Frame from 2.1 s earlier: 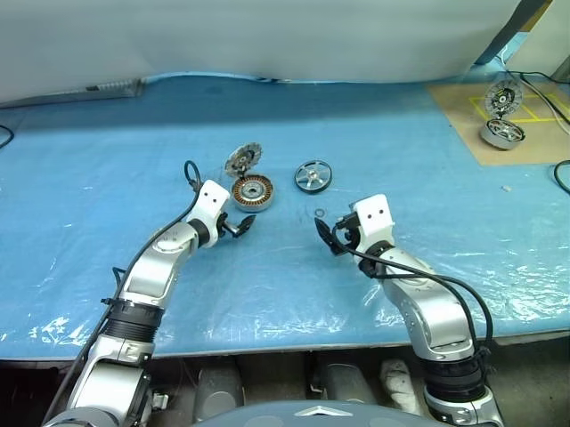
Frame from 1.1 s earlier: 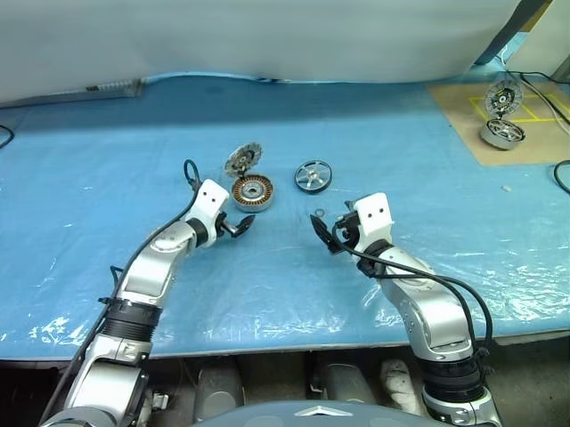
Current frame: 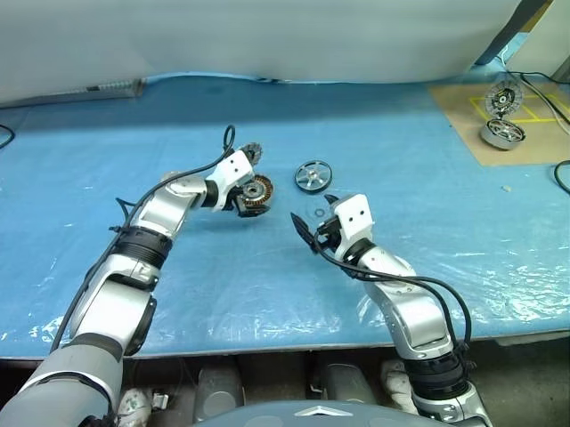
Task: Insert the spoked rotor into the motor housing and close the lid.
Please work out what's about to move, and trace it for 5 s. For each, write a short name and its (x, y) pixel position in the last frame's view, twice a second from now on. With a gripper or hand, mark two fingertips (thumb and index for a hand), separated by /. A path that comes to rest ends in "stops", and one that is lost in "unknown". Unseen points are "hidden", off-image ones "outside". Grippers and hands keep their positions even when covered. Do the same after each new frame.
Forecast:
motor housing with hinged lid: (249, 181) (249, 181) (251, 180) (255, 178) (260, 177) (263, 189) stops
left gripper: (253, 177)/(271, 207) (254, 176)/(269, 206) (258, 179)/(271, 209) (263, 177)/(273, 205) (265, 176)/(271, 201) (265, 184)/(268, 214) (269, 169)/(272, 191) (272, 163)/(277, 181) (273, 172)/(273, 192) (270, 186)/(264, 209) (272, 191)/(265, 215)
right gripper: (290, 213)/(324, 195) (289, 212)/(322, 195) (290, 212)/(323, 195) (292, 212)/(325, 195) (292, 214)/(326, 197) (292, 215)/(326, 199) (292, 215)/(325, 199) (290, 213)/(324, 197) (292, 217)/(324, 200) (293, 221)/(325, 203) (297, 226)/(328, 207)

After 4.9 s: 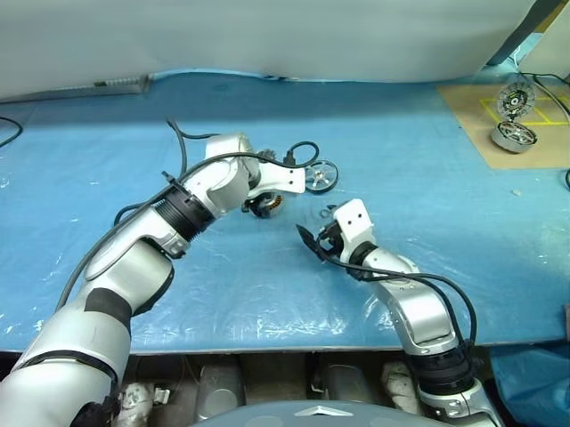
motor housing with hinged lid: (264, 189) (264, 184) (265, 181) (267, 181) (267, 181) (265, 181) (265, 181) (261, 193) (255, 211) (253, 220) (254, 208)
left gripper: (273, 192)/(265, 216) (269, 189)/(264, 211) (265, 185)/(259, 206) (272, 187)/(266, 209) (272, 185)/(267, 208) (269, 181)/(261, 212) (270, 178)/(260, 215) (267, 187)/(258, 226) (263, 204)/(254, 243) (261, 211)/(252, 249) (264, 198)/(253, 234)

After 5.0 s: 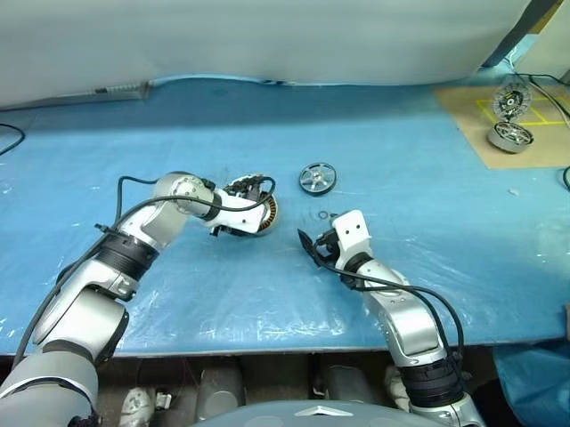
motor housing with hinged lid: (254, 208) (259, 212) (267, 208) (265, 208) (265, 208) (265, 208) (265, 208) (262, 208) stops
spoked rotor: (317, 179) (315, 177) (313, 177) (313, 177) (313, 177) (313, 177) hidden (310, 176) stops
small dark washer: (323, 214) (321, 214) (321, 213) (321, 213) hidden hidden (292, 199) (288, 197) (288, 197) (284, 194) (281, 193)
left gripper: (264, 198)/(253, 234) (269, 202)/(257, 241) (273, 206)/(260, 246) (266, 235)/(269, 271) (249, 220)/(264, 249) (235, 209)/(259, 231) (232, 212)/(256, 232) stops
right gripper: (297, 229)/(330, 214) (298, 229)/(331, 215) (299, 230)/(332, 216) (301, 232)/(332, 219) (299, 224)/(317, 215) (298, 217)/(305, 213) (299, 219)/(306, 215) (297, 218)/(304, 215) (287, 209)/(292, 206) (282, 199)/(287, 196) (278, 197)/(282, 194)
human hand: outside outside (568, 338)/(565, 329) (544, 324)/(540, 316) (424, 253)/(416, 250) (320, 204)/(312, 207) (296, 203)/(290, 198) (398, 216)/(394, 211) (563, 333)/(561, 319) (565, 333)/(561, 319) (564, 329)/(558, 315)

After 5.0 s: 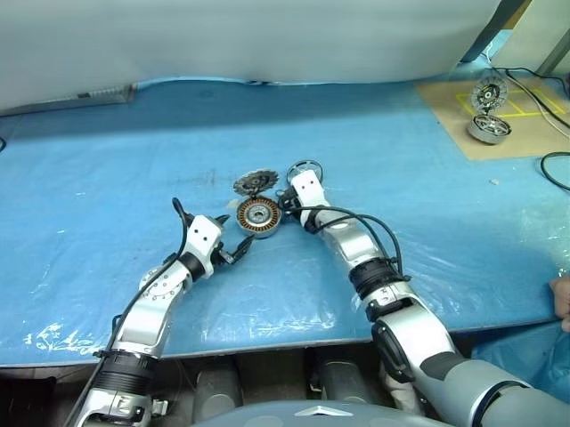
small dark washer: (281, 193) (279, 194) (282, 195) (287, 201) (267, 212) stops
left gripper: (230, 215)/(255, 235) (223, 220)/(247, 238) (229, 215)/(253, 236) (241, 207)/(265, 231) (236, 212)/(261, 234) (231, 216)/(256, 237) stops
right gripper: (278, 197)/(282, 194) (276, 197)/(280, 193) (278, 197)/(283, 194) (285, 201)/(289, 199) (267, 214)/(269, 211) (261, 214)/(264, 211) stops
human hand: (564, 329)/(558, 315) (565, 331)/(559, 317) (567, 334)/(562, 321) (567, 338)/(564, 326) outside outside outside outside outside outside outside

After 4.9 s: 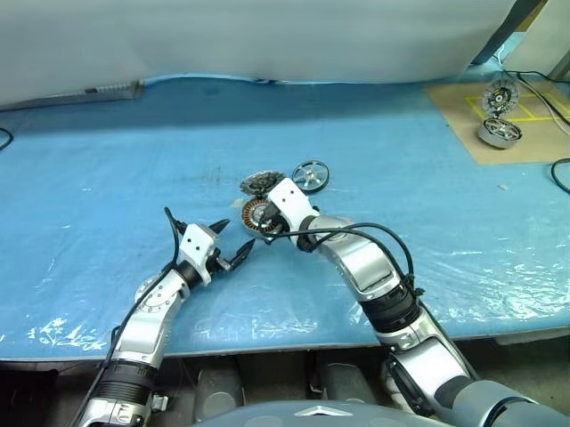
right gripper: (260, 217)/(264, 213) (256, 216)/(261, 212) (255, 215)/(259, 212) (258, 217)/(262, 213) (260, 216)/(264, 212) (262, 213)/(267, 210) (263, 212)/(267, 208) (271, 206)/(275, 201) (291, 190)/(292, 183) (311, 173)/(309, 165) (304, 179)/(306, 173)

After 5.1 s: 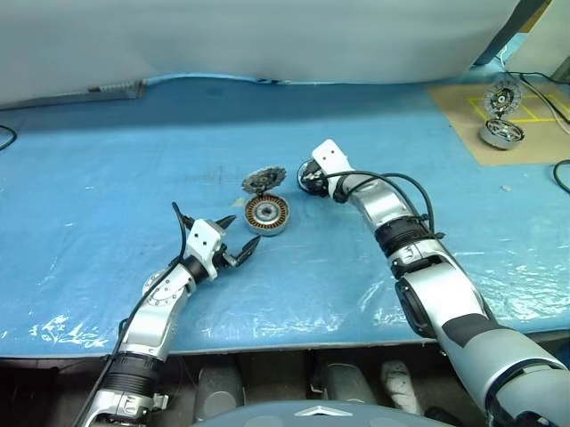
spoked rotor: (315, 177) (321, 176) (301, 215) (273, 207) (270, 207) (266, 211) (265, 211) (265, 211) (264, 211) (265, 211) hidden
right gripper: (303, 181)/(305, 175) (313, 180)/(315, 175) (298, 219)/(300, 212) (273, 213)/(277, 205) (270, 215)/(276, 205) (268, 215)/(276, 204) (275, 204)/(280, 198) (297, 194)/(301, 189) (300, 170)/(303, 165) (270, 171)/(274, 167) (255, 207)/(258, 204)

